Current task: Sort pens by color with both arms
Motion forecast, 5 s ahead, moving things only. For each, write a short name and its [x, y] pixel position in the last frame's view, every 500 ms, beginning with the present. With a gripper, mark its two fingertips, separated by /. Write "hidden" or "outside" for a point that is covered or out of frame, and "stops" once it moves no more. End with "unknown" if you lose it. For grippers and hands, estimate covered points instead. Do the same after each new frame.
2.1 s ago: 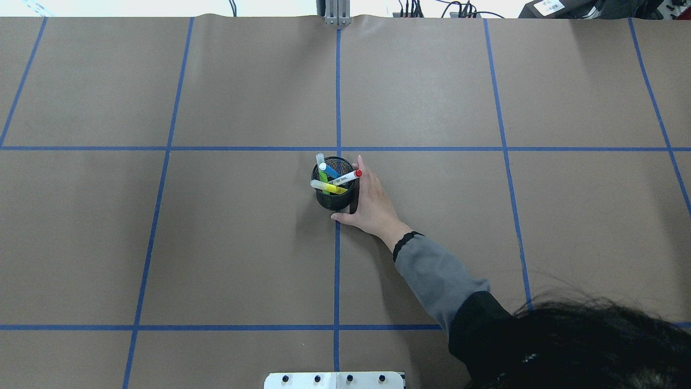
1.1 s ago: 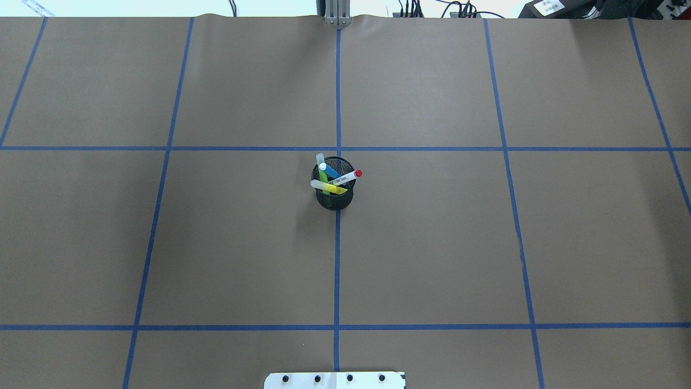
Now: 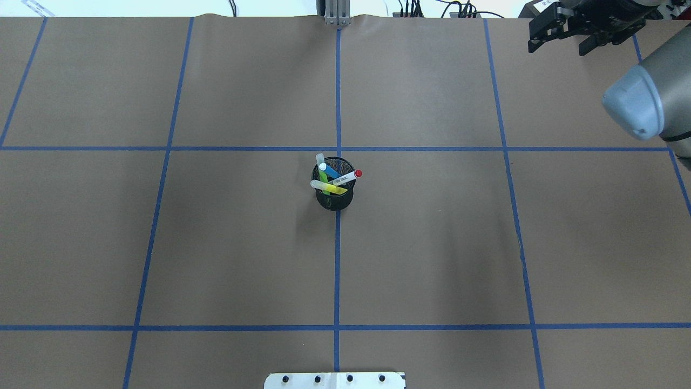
robot's left gripper: outside [1, 35]/[46, 29] [93, 68]/[137, 57] [153, 111]/[198, 97] [177, 129]/[221, 116] [188, 139]/[232, 125] stops
robot's right gripper: [527, 51]/[574, 53] [437, 66]/[485, 65] [391, 92]/[438, 86] [348, 122]/[392, 114] [323, 141]/[363, 131] [319, 159]/[353, 149] [316, 162]/[345, 153] [317, 166]/[342, 158] [321, 166]/[339, 161] [325, 165]/[337, 161] [325, 158]/[334, 155]

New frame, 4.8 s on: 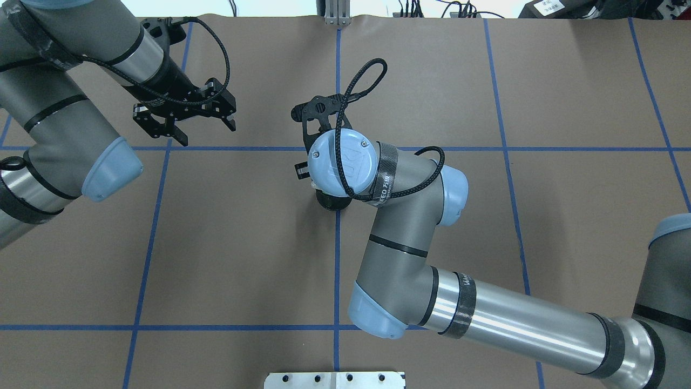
blue highlighter: hidden [337, 156] [346, 135] [376, 91] [414, 39] [442, 55] [420, 83] [416, 101] [410, 111] stops
robot's left gripper: [190, 142]/[233, 128] [198, 141]/[241, 126] [224, 131]/[267, 113] [256, 129]/[298, 109] [288, 152]/[323, 122] [325, 170]/[342, 131] [345, 182]/[353, 144] [354, 189]/[360, 156] [358, 185]/[363, 159] [359, 179]/[362, 160] [359, 173]/[360, 163]
robot's right gripper: [326, 162]/[334, 160] [331, 142]/[339, 140] [342, 120]/[351, 119] [380, 53]/[389, 53] [428, 10]/[436, 11] [448, 38]/[456, 41] [420, 58]/[428, 60] [415, 84]/[423, 85] [412, 82]/[424, 83] [431, 44]/[468, 50] [500, 6]/[545, 16]

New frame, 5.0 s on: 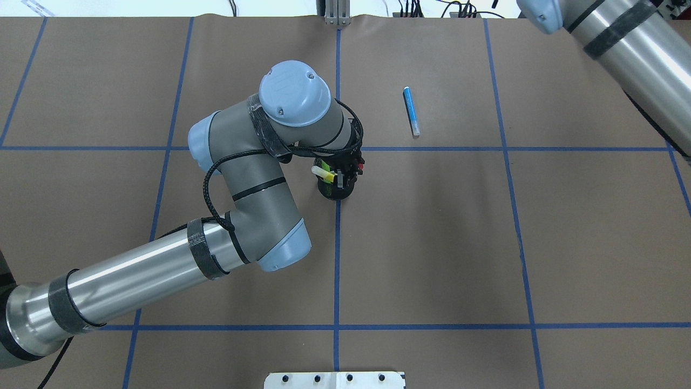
red-capped white marker: [343, 172] [348, 164] [364, 147] hidden hidden [381, 63] [381, 81] [386, 113] [389, 130] [388, 137] [388, 139]
robot's left gripper: [359, 173]/[361, 162] [362, 164]/[363, 155] [382, 148]/[385, 139] [400, 116]/[406, 108] [400, 90]/[407, 84] [392, 95]/[400, 91] [384, 104]/[391, 102] [391, 142]/[398, 141] [389, 157]/[396, 156] [393, 153]/[401, 152] [388, 140]/[427, 138]
robot's right gripper: [495, 8]/[540, 19] outside outside [635, 22]/[685, 33] [681, 27]/outside outside outside outside outside outside outside

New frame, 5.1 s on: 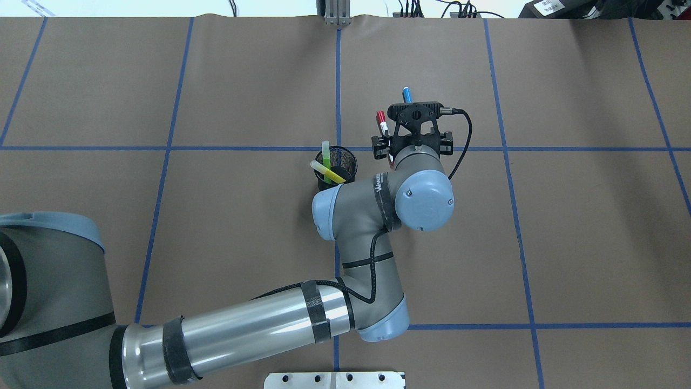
robot's left gripper: [389, 133]/[430, 131] [350, 95]/[398, 91] [246, 86]/[294, 82] [127, 76]/[174, 73] [26, 66]/[74, 65] outside/[27, 70] outside/[1, 77] outside stops
robot's right gripper: outside outside outside [486, 31]/[531, 28] [373, 88]/[415, 79] [320, 102]/[360, 92] [299, 119]/[330, 111] [301, 131]/[327, 123] [309, 134]/[332, 128] [316, 136]/[332, 132] [320, 139]/[332, 136]

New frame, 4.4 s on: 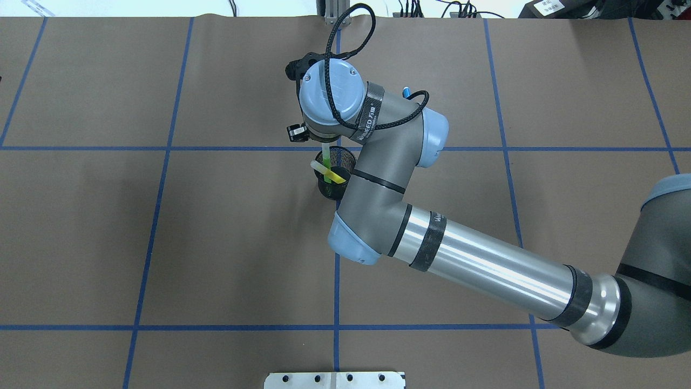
green highlighter: [327, 164] [327, 166] [326, 167] [326, 168] [332, 167] [339, 153] [349, 115] [360, 55] [371, 50] [377, 84] [358, 92]
yellow highlighter: [328, 173] [328, 175] [328, 176] [328, 178] [336, 184] [343, 182] [339, 174] [332, 174] stops
robot's left gripper: outside outside outside outside outside/[2, 79] outside/[29, 52] [36, 68]/[79, 47] [73, 71]/[115, 47] [139, 72]/[183, 50] [194, 70]/[238, 54] [243, 97]/[288, 89]
robot's right gripper: [315, 136]/[331, 131] [320, 138]/[333, 135] [322, 142]/[329, 141] [320, 145]/[328, 143] [319, 146]/[326, 145] [332, 128]/[340, 127] [343, 83]/[351, 82] [357, 23]/[365, 23] [370, 29]/[378, 29] [373, 51]/[381, 51] [351, 56]/[358, 56]

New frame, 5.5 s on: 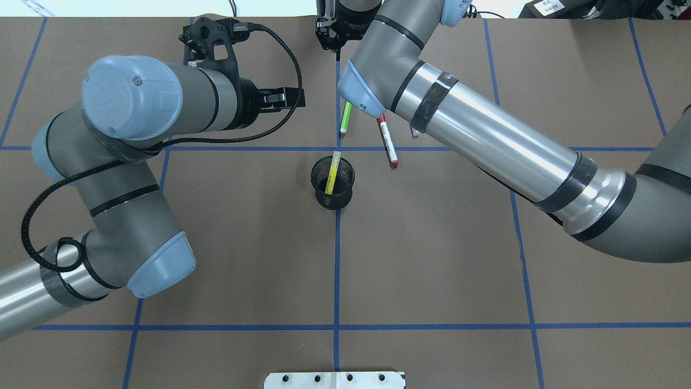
robot's left gripper: [253, 105]/[298, 101] [250, 117]/[293, 114] [284, 139]/[322, 137] [315, 141]/[340, 139] [317, 140]/[339, 138] [322, 148]/[344, 147] [325, 154]/[345, 153] [326, 154]/[346, 153] [328, 153]/[348, 152] [330, 152]/[346, 152] [333, 152]/[342, 152]
robot's right gripper: [341, 59]/[362, 59] [351, 40]/[390, 41] [425, 18]/[468, 23] [514, 12]/[558, 18] [599, 24]/[646, 28] [634, 30]/[682, 35] [668, 57]/outside [688, 73]/outside outside outside outside

